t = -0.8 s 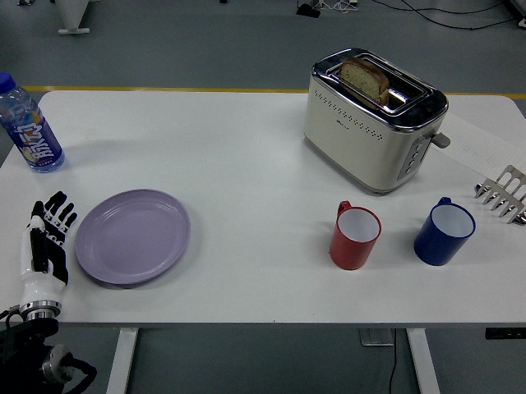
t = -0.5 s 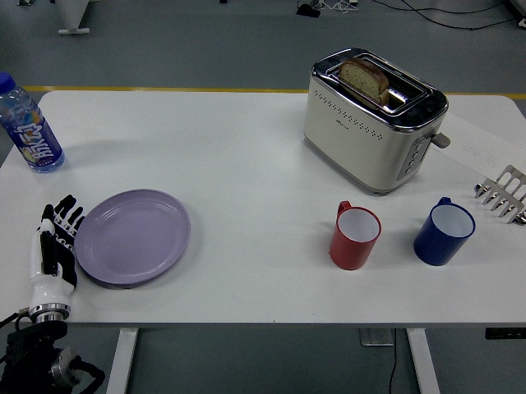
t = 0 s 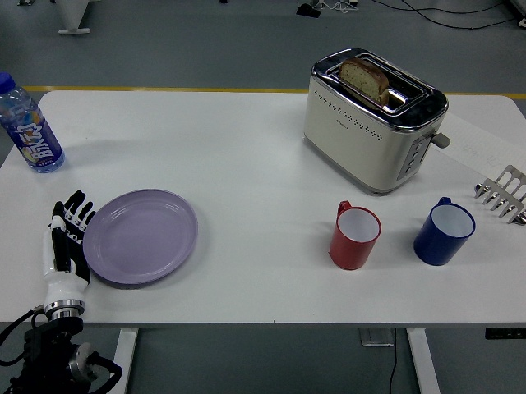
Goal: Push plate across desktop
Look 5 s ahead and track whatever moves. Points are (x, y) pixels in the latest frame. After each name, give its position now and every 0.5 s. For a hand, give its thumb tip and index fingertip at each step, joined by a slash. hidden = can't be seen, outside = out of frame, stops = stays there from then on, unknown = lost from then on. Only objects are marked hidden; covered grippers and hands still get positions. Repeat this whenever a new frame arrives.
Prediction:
purple plate: (141, 236) (150, 234) (160, 233) (172, 234) (188, 236) (205, 241) (221, 244) (241, 250) (252, 253) stops
black and white robot hand: (59, 203)/(80, 192) (68, 200)/(87, 189) (78, 199)/(97, 187) (91, 198)/(110, 186) (109, 198)/(129, 186) (129, 199)/(149, 188) (146, 198)/(167, 188) (167, 201)/(190, 192) (179, 203)/(202, 194) (160, 194)/(182, 185) (117, 179)/(140, 171)

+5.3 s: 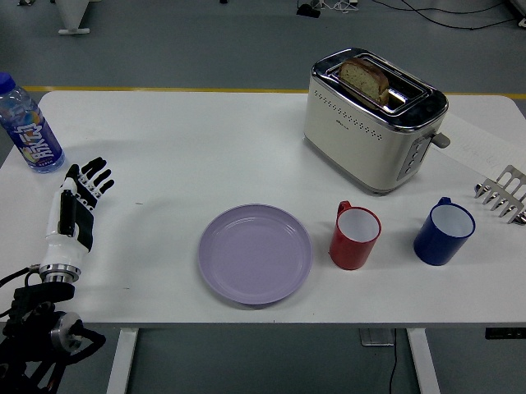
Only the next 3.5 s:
black and white robot hand: (75, 166)/(100, 159) (2, 149)/(34, 148) (0, 149)/(9, 145) (0, 154)/(2, 149) (0, 161)/(0, 152) stops

